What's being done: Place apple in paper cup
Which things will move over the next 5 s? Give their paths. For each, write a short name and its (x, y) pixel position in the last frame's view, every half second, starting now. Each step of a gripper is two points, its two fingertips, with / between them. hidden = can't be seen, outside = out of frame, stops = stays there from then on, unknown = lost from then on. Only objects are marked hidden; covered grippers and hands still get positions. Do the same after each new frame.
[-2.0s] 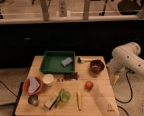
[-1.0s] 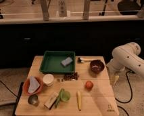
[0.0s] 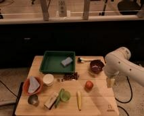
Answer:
robot's right gripper: (109, 87)/(103, 71) (107, 88)/(100, 73) (105, 89)/(97, 75) (103, 90)/(94, 76) (102, 90)/(93, 77) (101, 89)/(91, 77) (100, 89)/(90, 77) (100, 89)/(90, 78) (100, 89)/(89, 78) stops

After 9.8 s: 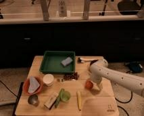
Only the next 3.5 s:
robot's right gripper: (100, 89)/(88, 81) (101, 89)/(88, 81) (101, 89)/(88, 81) (101, 90)/(88, 81) (100, 90)/(87, 82) (98, 90)/(85, 83) (93, 88)/(88, 86) (92, 86)/(91, 85)

